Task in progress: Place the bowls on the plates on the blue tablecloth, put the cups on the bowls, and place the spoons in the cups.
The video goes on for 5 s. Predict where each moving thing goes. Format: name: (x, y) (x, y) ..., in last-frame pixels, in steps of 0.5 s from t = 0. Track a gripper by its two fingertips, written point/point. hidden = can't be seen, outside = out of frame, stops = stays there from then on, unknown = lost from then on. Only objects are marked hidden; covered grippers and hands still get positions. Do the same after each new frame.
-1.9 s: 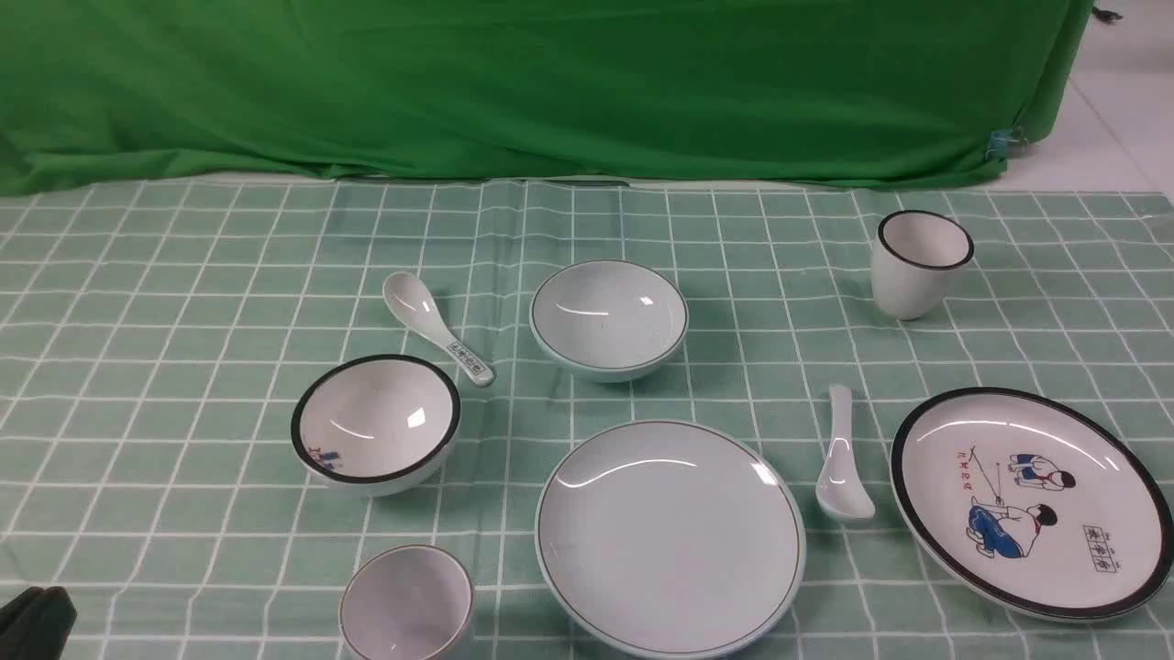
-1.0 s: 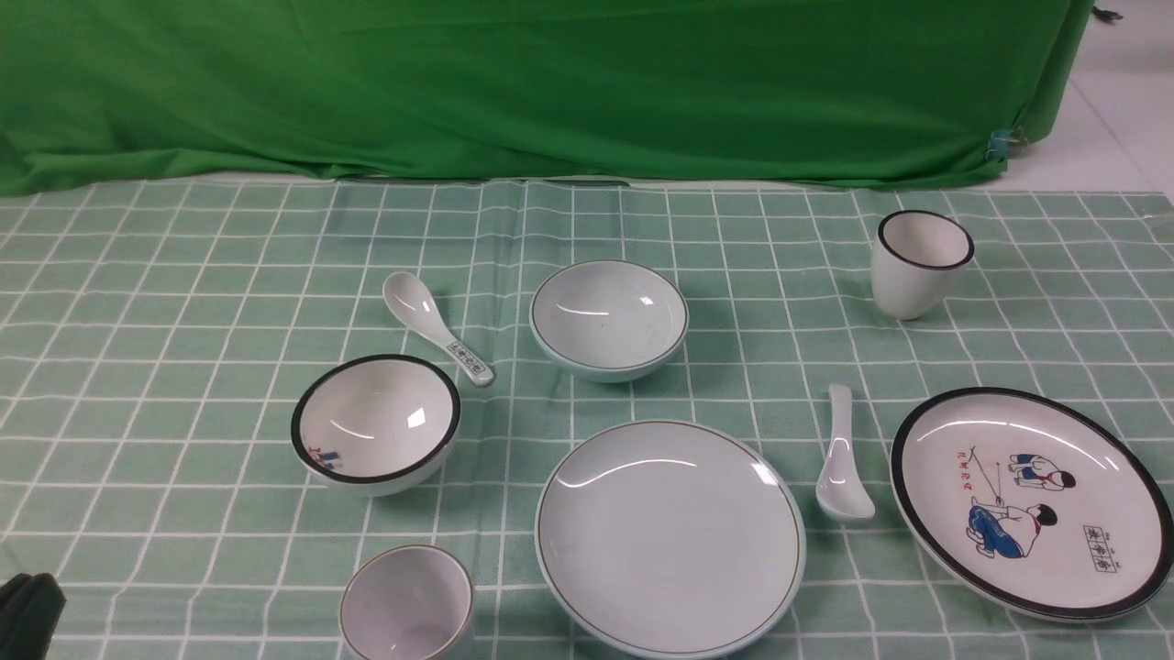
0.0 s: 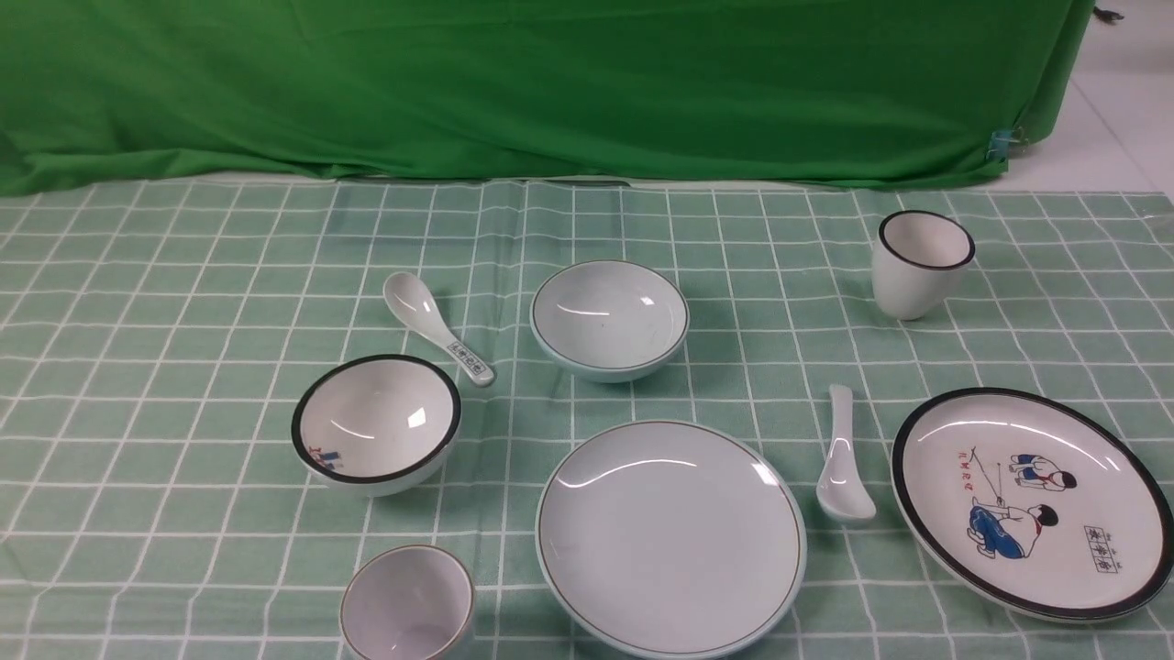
pale blue bowl: (609, 321) (609, 321) (609, 321) (609, 321) (609, 321) (609, 321) (652, 248) (701, 261) (678, 488) (667, 506) (664, 506)
robot's left gripper: outside (144, 411)/(148, 411) (365, 312)/(365, 312) (502, 285)/(503, 285) (473, 335)/(528, 347) (488, 364)/(547, 375) (528, 356)/(530, 357) (574, 357)/(577, 358) (566, 504)/(570, 505) (556, 524)/(574, 530) (391, 370)/(409, 376)
robot's right gripper: outside outside (1089, 450)/(1092, 449) (1075, 468)/(1078, 466) (1054, 463)/(1057, 462) (1044, 449)/(1050, 447) (1042, 450)/(1052, 446) (1046, 450)/(1056, 445) (1045, 449)/(1056, 444) (1044, 449)/(1057, 442) (1035, 427)/(1048, 420)

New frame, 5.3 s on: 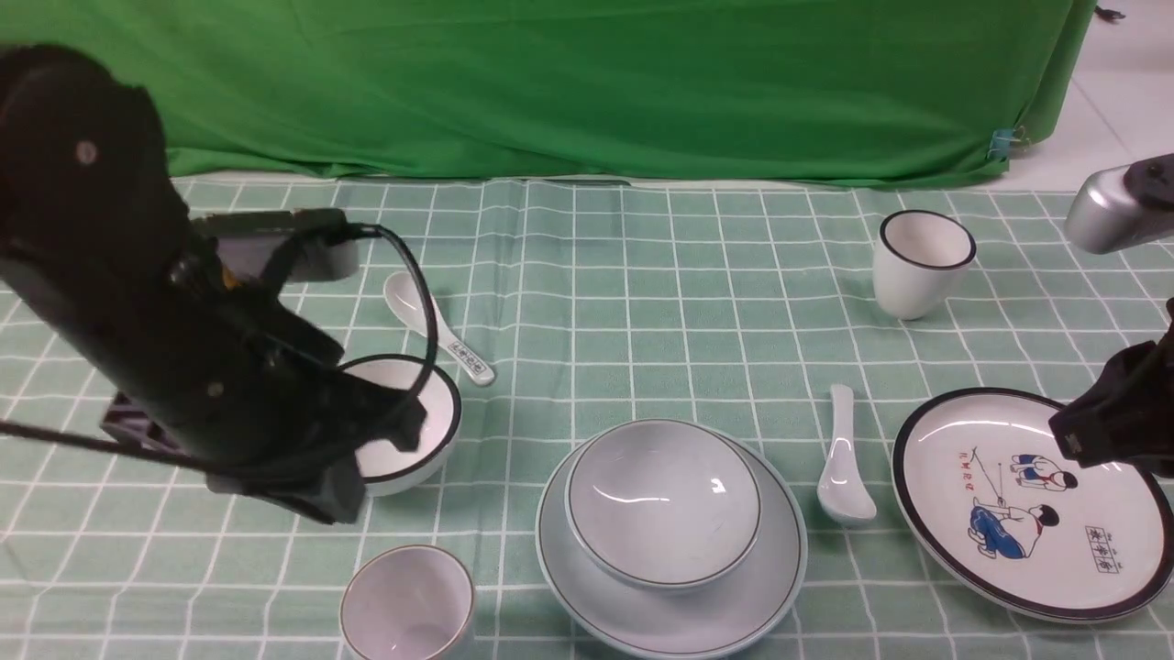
pale blue cup: (407, 610) (407, 610) (413, 602) (539, 527) (651, 473) (663, 461) (659, 480) stops
plain pale ceramic spoon: (844, 462) (844, 462) (844, 462) (844, 462) (844, 462) (844, 462) (844, 462) (844, 462) (844, 462) (844, 462) (872, 465)
black-rimmed illustrated plate: (1031, 502) (1031, 502) (1031, 502) (1031, 502) (1031, 502) (1031, 502) (1031, 502) (1031, 502) (1031, 502) (1034, 502) (1058, 499)
robot's left gripper: (287, 540)/(294, 541) (286, 585)/(376, 615) (310, 657)/outside (507, 378)/(511, 379) (565, 495)/(569, 497) (577, 492)/(581, 493) (571, 508)/(579, 512) (574, 351)/(619, 367) (353, 398)/(354, 398) (247, 550)/(249, 551) (252, 543)/(254, 543)
robot's right gripper: (1032, 420)/(1045, 413) (1029, 412)/(1042, 405) (1028, 412)/(1044, 404) (1026, 413)/(1044, 404) (1025, 413)/(1045, 403) (1024, 413)/(1046, 403) (1024, 414)/(1046, 403) (1059, 339)/(1085, 331) (818, 376)/(881, 351) (770, 432)/(834, 412) (790, 453)/(808, 448)

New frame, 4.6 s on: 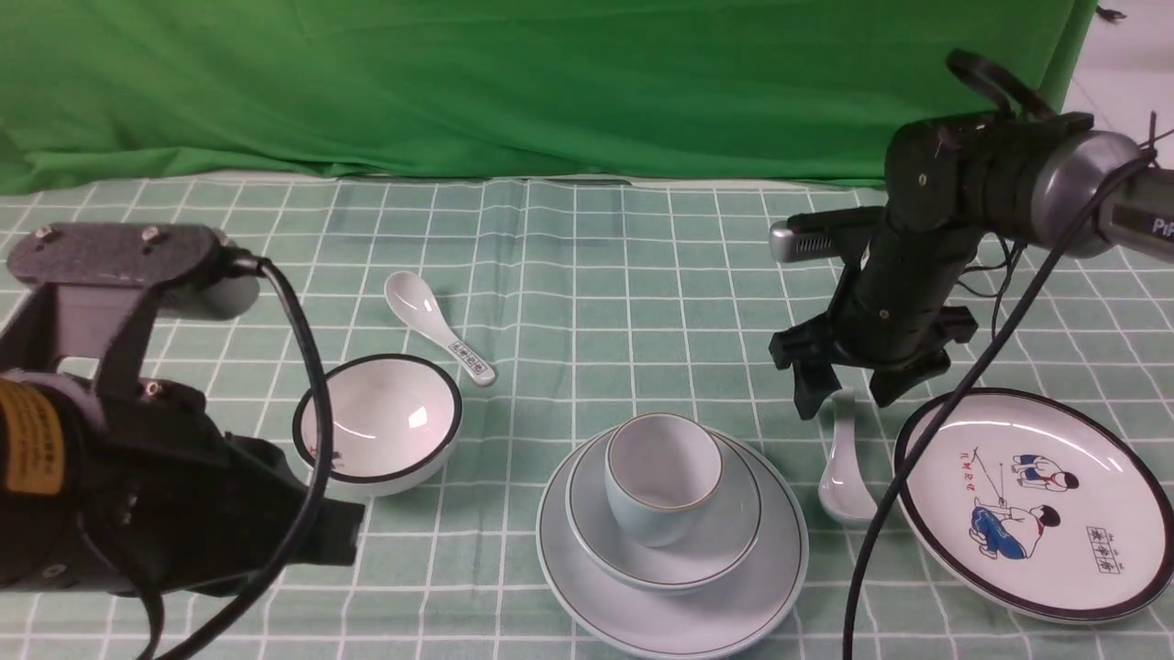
plain pale ceramic spoon: (844, 462) (879, 466) (824, 262) (770, 311) (717, 360) (664, 409) (648, 431) stops
black-rimmed illustrated plate: (1035, 502) (1064, 499) stops
robot's left gripper: (252, 544)/(254, 544) (253, 541)/(255, 542) (256, 513)/(258, 514) (280, 476)/(281, 476) (276, 472)/(278, 473) (276, 472)/(277, 472) (275, 472)/(277, 473) (273, 438)/(275, 439) (252, 419)/(253, 419) (201, 511)/(202, 512) (200, 480)/(202, 481)
robot's right gripper: (769, 442)/(832, 423) (792, 444)/(813, 438) (741, 150)/(767, 145) (598, 264)/(626, 251) (607, 334)/(634, 318) (598, 382)/(624, 367) (579, 401)/(625, 372) (785, 318)/(794, 311) outside outside outside

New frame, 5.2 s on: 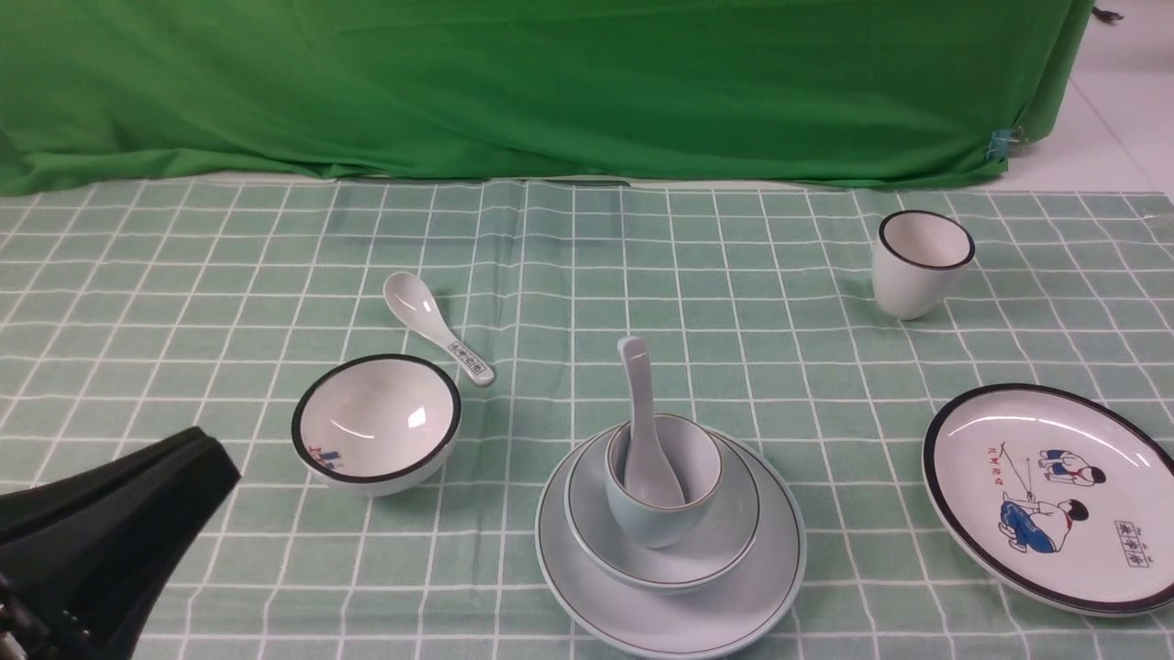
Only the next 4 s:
robot's left gripper: (195, 490)/(197, 492) outside outside stops

